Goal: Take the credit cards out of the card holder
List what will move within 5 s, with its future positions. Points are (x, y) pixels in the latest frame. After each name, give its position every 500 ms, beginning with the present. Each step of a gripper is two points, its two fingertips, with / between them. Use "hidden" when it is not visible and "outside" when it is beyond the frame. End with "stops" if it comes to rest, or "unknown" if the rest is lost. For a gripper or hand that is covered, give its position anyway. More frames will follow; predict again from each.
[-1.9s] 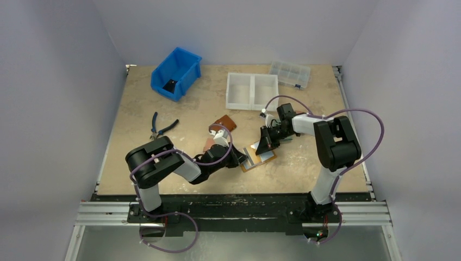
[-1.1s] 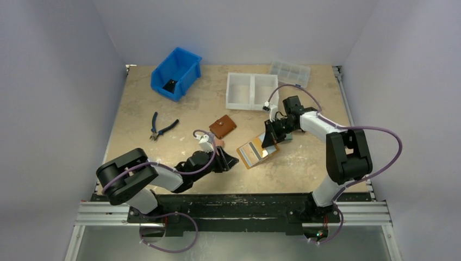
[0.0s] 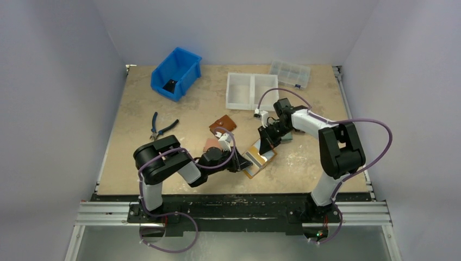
orange card holder: (258, 159) (259, 155) (256, 156) (256, 156) (256, 156) (256, 156) (256, 156) (253, 157) (247, 159) stops
robot's left gripper: (251, 163)/(252, 163) (250, 160)/(250, 159) (245, 159)/(247, 159) (248, 156)/(251, 156) (258, 156)/(259, 156) (259, 155)/(259, 155) (259, 154)/(259, 154) (251, 156)/(255, 156) (242, 151)/(249, 151) (247, 156)/(250, 156) (252, 157)/(252, 157)
robot's right gripper: (260, 153)/(260, 153) (264, 147)/(264, 147) (267, 142)/(267, 142) (263, 151)/(265, 149) (263, 150)/(267, 147) (263, 151)/(267, 149) (263, 148)/(264, 148) (263, 147)/(263, 147) (263, 146)/(263, 146) (263, 147)/(263, 147) (262, 151)/(262, 151)

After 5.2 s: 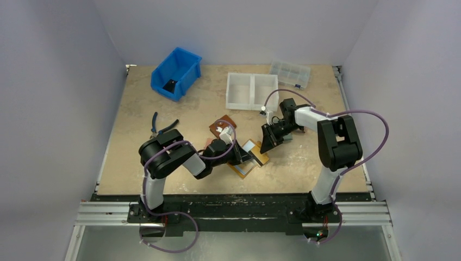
first gold credit card: (259, 155) (259, 154) (259, 154) (259, 153) (261, 151) (260, 151) (259, 152) (259, 153) (257, 151) (251, 148) (247, 148)
robot's left gripper: (252, 157)/(253, 157) (253, 156)/(254, 156) (253, 155)/(254, 155) (253, 155)/(254, 155) (243, 150)/(248, 150) (241, 149)/(247, 149) (246, 154)/(251, 153) (251, 154)/(253, 153) (253, 153)/(253, 152) (245, 148)/(245, 148) (243, 152)/(244, 153)
robot's right gripper: (261, 152)/(262, 151) (264, 151)/(268, 149) (263, 155)/(267, 153) (264, 155)/(264, 155) (266, 151)/(266, 151) (266, 152)/(266, 152) (264, 155)/(264, 155) (263, 155)/(263, 155) (264, 155)/(264, 155) (265, 146)/(267, 141) (261, 142)/(264, 127)

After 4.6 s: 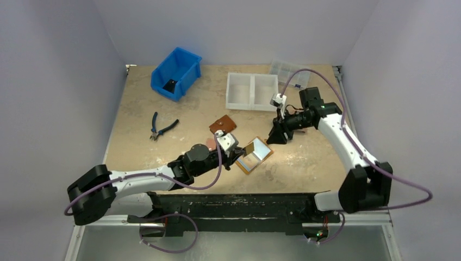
first gold credit card: (249, 149) (246, 148) (247, 145) (250, 144) (249, 114) (241, 87) (237, 91) (244, 96) stops
robot's left gripper: (244, 149)/(244, 150) (244, 153)/(244, 154) (248, 148)/(248, 149) (251, 151)/(251, 152) (234, 119)/(249, 139) (200, 112)/(219, 125) (192, 109)/(213, 121) (194, 110)/(214, 123) (204, 116)/(223, 129) (222, 136)/(237, 143) (218, 147)/(232, 146)
robot's right gripper: (266, 142)/(269, 135) (259, 140)/(263, 130) (256, 133)/(261, 133) (253, 141)/(253, 141) (254, 115)/(255, 115) (241, 81)/(241, 81) (236, 89)/(236, 89) (239, 81)/(247, 79) (250, 121)/(258, 100) (261, 144)/(267, 123) (262, 147)/(267, 125)

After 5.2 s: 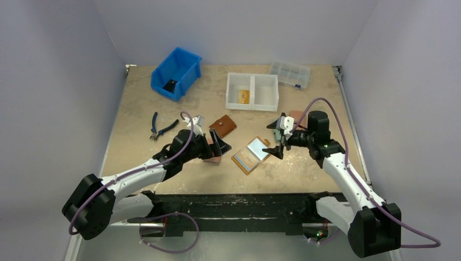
robot's left gripper: (215, 149)/(230, 147) (209, 152)/(223, 147) (211, 153)/(223, 150) (224, 160)/(233, 159) (231, 164)/(235, 162) (238, 162)/(240, 161) (241, 162)/(243, 162) (242, 160)/(245, 159) stops
robot's right gripper: (262, 149)/(267, 127) (263, 150)/(267, 129) (263, 151)/(267, 130) (256, 159)/(257, 139) (252, 162)/(251, 145) (253, 149)/(253, 147) (255, 150)/(255, 149) (255, 154)/(255, 153) (255, 157)/(255, 156) stops

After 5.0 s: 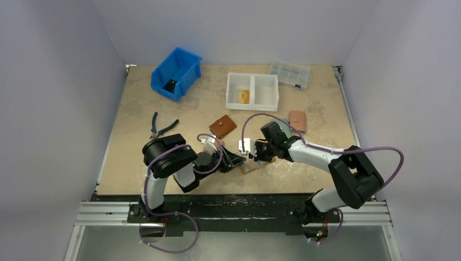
robot's left gripper: (243, 161)/(246, 159) (245, 159)/(248, 157) (247, 157)/(247, 157) (248, 156)/(249, 156) (252, 154)/(252, 154) (255, 155)/(256, 154) (259, 156)/(262, 155) (260, 156)/(262, 156) (263, 156)/(266, 155) (263, 157)/(266, 156) (255, 153)/(260, 153)
robot's right gripper: (254, 159)/(254, 157) (251, 160)/(251, 158) (252, 159)/(252, 157) (254, 156)/(256, 144) (257, 151)/(258, 145) (260, 149)/(260, 148) (263, 145)/(265, 143) (258, 147)/(263, 142) (258, 146)/(264, 141) (261, 146)/(264, 145) (262, 148)/(264, 147)

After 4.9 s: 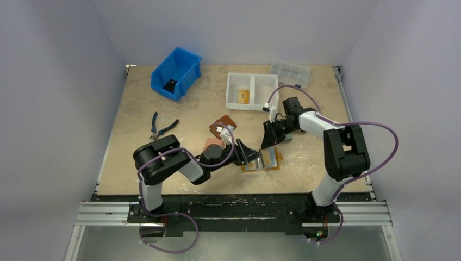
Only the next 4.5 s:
second gold credit card: (266, 159) (264, 159) (263, 157) (262, 156) (261, 157) (261, 158) (261, 159) (256, 159) (254, 157) (252, 154)
robot's left gripper: (256, 154)/(261, 154) (250, 156)/(255, 156) (250, 159)/(255, 159) (253, 157)/(257, 157) (255, 157)/(257, 158) (255, 158)/(257, 158) (257, 159)/(257, 159) (252, 161)/(252, 161) (246, 164)/(247, 164) (248, 156)/(248, 156)
robot's right gripper: (262, 147)/(264, 146) (263, 148)/(263, 148) (260, 146)/(261, 146) (259, 147)/(259, 147) (258, 148)/(258, 148) (258, 149)/(258, 149) (259, 149)/(259, 149) (259, 148)/(259, 148) (262, 147)/(263, 147) (265, 140)/(269, 134)

